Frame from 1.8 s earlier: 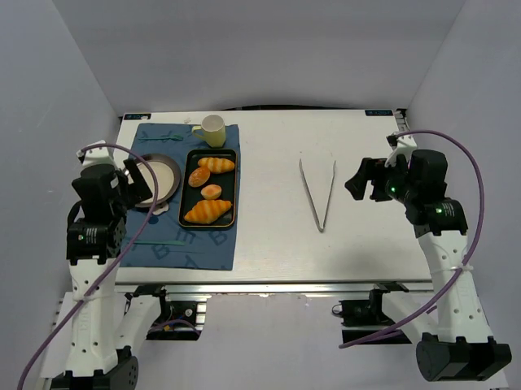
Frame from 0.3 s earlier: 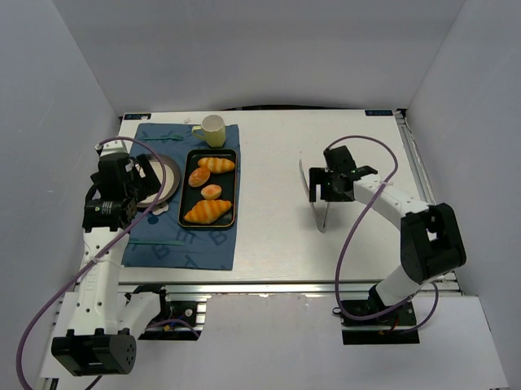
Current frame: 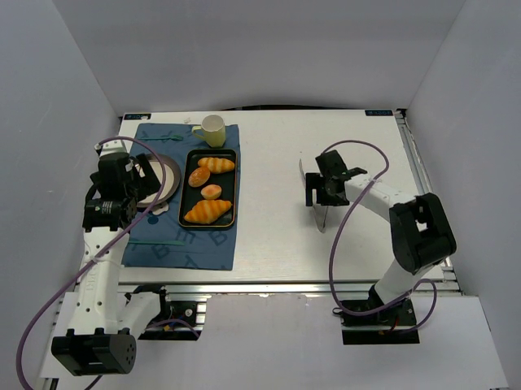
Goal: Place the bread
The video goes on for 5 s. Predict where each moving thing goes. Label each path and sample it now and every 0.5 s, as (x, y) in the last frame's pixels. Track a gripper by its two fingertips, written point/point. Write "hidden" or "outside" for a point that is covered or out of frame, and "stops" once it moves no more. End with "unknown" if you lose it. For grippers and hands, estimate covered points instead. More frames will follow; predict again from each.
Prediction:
metal tongs: (318, 196) (318, 196) (317, 193) (296, 187) (266, 193) (240, 196) (233, 193) (234, 196) (237, 197) (234, 187) (217, 175)
small round bread roll: (211, 192) (211, 192) (211, 192) (211, 192) (211, 192) (211, 192) (212, 192) (213, 190) (214, 188) (208, 177) (185, 165)
robot's left gripper: (123, 192)/(152, 180) (122, 192)/(150, 180) (121, 192)/(150, 180) (117, 186)/(147, 173) (117, 184)/(146, 171) (117, 184)/(147, 171) (118, 184)/(148, 171) (119, 184)/(148, 171) (119, 184)/(148, 171) (119, 183)/(148, 170) (99, 162)/(127, 143)
robot's right gripper: (310, 204)/(333, 204) (306, 202)/(329, 202) (310, 200)/(323, 200) (304, 187)/(317, 183) (264, 207)/(273, 198) (237, 198)/(246, 189) (235, 203)/(244, 195) (236, 205)/(246, 197) (241, 204)/(245, 201) (239, 196)/(243, 193) (216, 170)/(219, 167)

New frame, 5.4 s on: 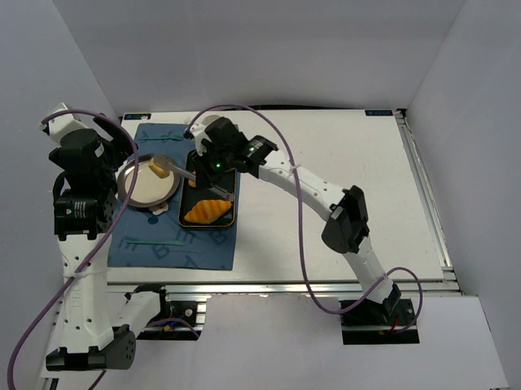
metal tongs: (194, 177) (179, 179) (178, 181) (180, 183) (175, 183) (180, 180) (211, 167) (287, 156) (318, 176) (323, 187) (323, 193)
small round bread roll: (159, 169) (145, 169) (148, 175) (153, 182) (148, 188) (144, 190) stops
robot's left gripper: (94, 156)/(122, 134) (102, 163)/(129, 143) (102, 165)/(131, 147) (103, 168)/(132, 149) (104, 168)/(132, 149) (103, 168)/(132, 150) (103, 169)/(131, 151) (106, 175)/(134, 157) (108, 178)/(136, 160) (110, 181)/(138, 163) (111, 182)/(139, 165)
robot's right gripper: (197, 185)/(200, 182) (179, 183)/(182, 181) (184, 194)/(187, 192) (181, 193)/(186, 188) (179, 194)/(186, 187) (173, 189)/(181, 181) (209, 175)/(219, 169) (301, 170)/(315, 169) (313, 184)/(329, 185) (315, 198)/(333, 200) (313, 197)/(336, 199)

